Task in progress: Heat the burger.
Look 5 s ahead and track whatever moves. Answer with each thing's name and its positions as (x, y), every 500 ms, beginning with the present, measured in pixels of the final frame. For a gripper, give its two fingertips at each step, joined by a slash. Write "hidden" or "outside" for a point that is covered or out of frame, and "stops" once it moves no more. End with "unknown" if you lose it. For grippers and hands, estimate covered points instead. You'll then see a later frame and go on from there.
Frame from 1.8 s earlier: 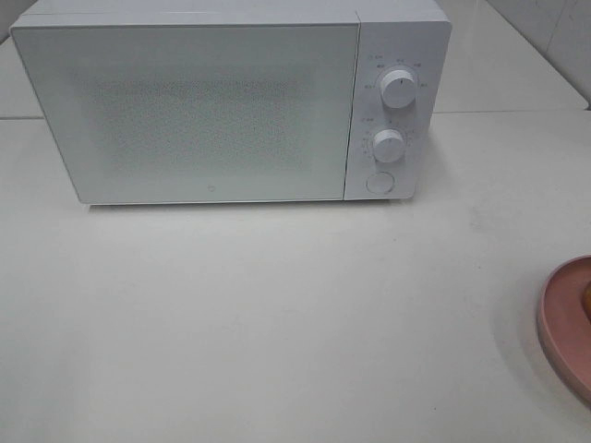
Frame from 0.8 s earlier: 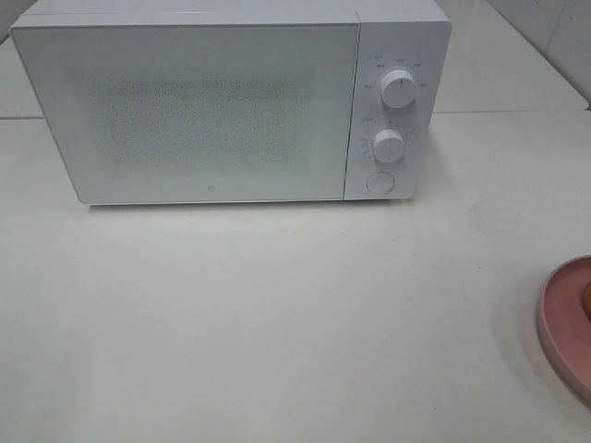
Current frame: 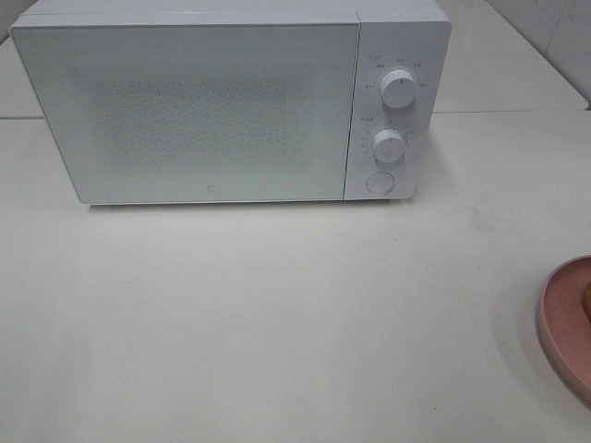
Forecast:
black robot gripper: outside outside outside outside (464, 146)/(470, 142) (405, 177)/(412, 174) (384, 190)/(391, 189) (398, 193)/(404, 190) (406, 211)/(409, 205) (404, 221)/(405, 214) (395, 209)/(396, 203)

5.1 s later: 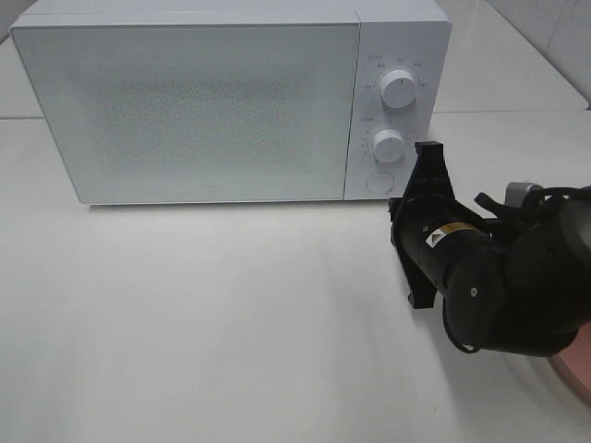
white microwave door: (192, 113) (192, 113) (192, 113) (192, 113) (192, 113) (178, 146) (146, 184) (90, 217) (59, 233) stops
black robot gripper: (392, 207)/(392, 200) (381, 196)/(382, 189) (380, 188)/(380, 183) (379, 186)/(380, 180) (378, 185)/(379, 179) (375, 185)/(376, 179) (374, 185)/(375, 179) (375, 182)/(376, 176) (370, 174)/(371, 167) (376, 195)/(379, 188) (392, 221)/(397, 215)

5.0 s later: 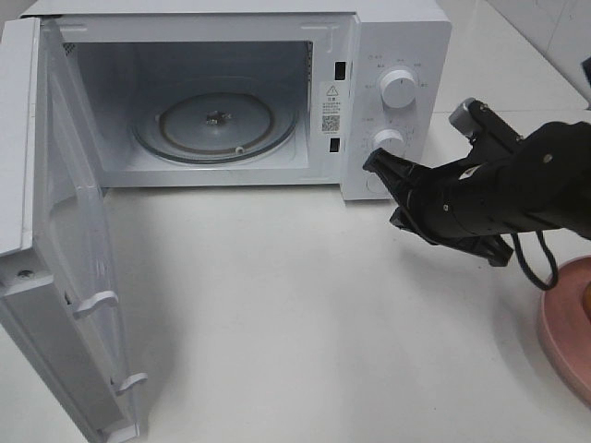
pink plate: (571, 327) (571, 327) (571, 327) (571, 327) (571, 327) (571, 327) (571, 327) (574, 327) (576, 325) (582, 316) (578, 309)
black robot gripper: (392, 221)/(397, 215) (441, 257)/(447, 250) (499, 305)/(554, 297) (503, 339)/(573, 312) (503, 352)/(577, 323) (488, 352)/(580, 332) (521, 359)/(574, 346) (551, 361)/(561, 355) (554, 362)/(563, 355) (573, 355)/(580, 349) (567, 352)/(574, 345)

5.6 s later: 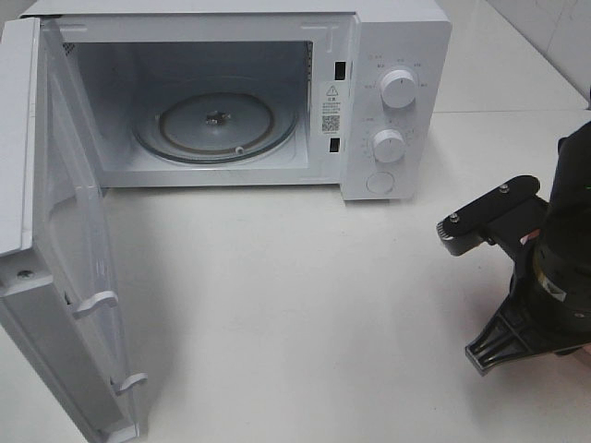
pink plate: (574, 301) (561, 295) (540, 295) (503, 299) (456, 295) (401, 290) (366, 276) (348, 248) (337, 260) (322, 243) (330, 226)
burger: hidden (573, 223) (540, 235) (493, 249) (427, 254) (364, 253) (324, 242) (307, 218) (295, 236) (285, 217) (292, 203)
black robot gripper: (561, 349)/(567, 341) (547, 341)/(552, 332) (534, 353)/(539, 342) (512, 370)/(517, 359) (474, 373)/(478, 360) (426, 366)/(429, 353) (396, 347)/(399, 335) (389, 314)/(392, 303) (394, 318)/(398, 307) (387, 295)/(390, 284) (394, 276)/(397, 265)

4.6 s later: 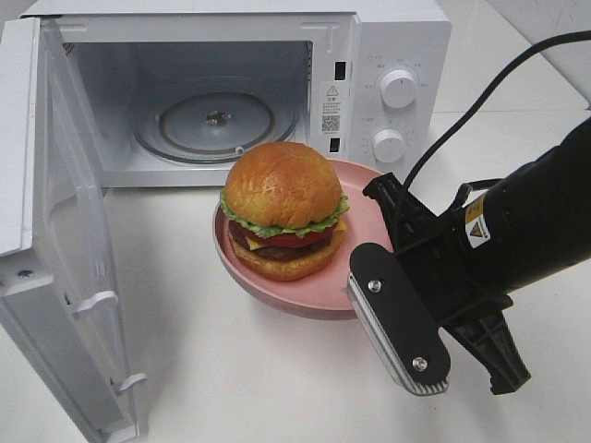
pink plate: (319, 238) (332, 222) (311, 209) (287, 195) (257, 192) (234, 172) (229, 154) (225, 139) (223, 131) (220, 122) (217, 119)
burger: (284, 210) (295, 201) (272, 187) (252, 170) (223, 172) (203, 148) (196, 127) (192, 110) (192, 100) (191, 90) (189, 90)
black robot gripper: (384, 289)/(388, 278) (396, 272)/(400, 261) (372, 258)/(376, 247) (334, 245)/(338, 234) (300, 238)/(303, 228) (272, 219)/(275, 209) (256, 198)/(258, 188) (243, 181)/(245, 172) (238, 170)/(239, 160) (232, 158)/(233, 149) (227, 157)/(228, 144)

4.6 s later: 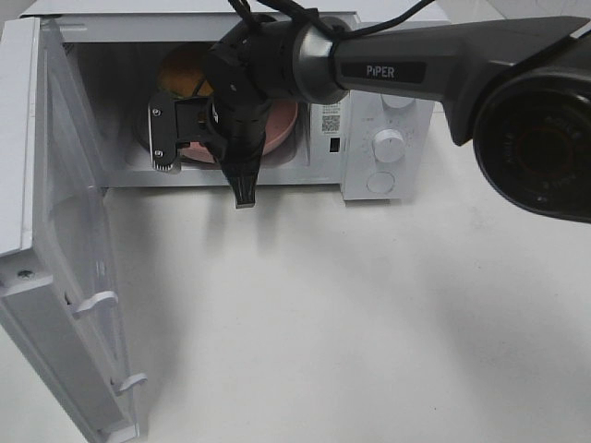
black robot gripper: (231, 156)/(232, 147) (226, 158)/(227, 143) (221, 160)/(223, 140) (217, 169)/(220, 133) (223, 187)/(226, 115) (246, 199)/(251, 90) (287, 222)/(303, 104) (399, 271)/(417, 181) (539, 338)/(558, 272) outside outside

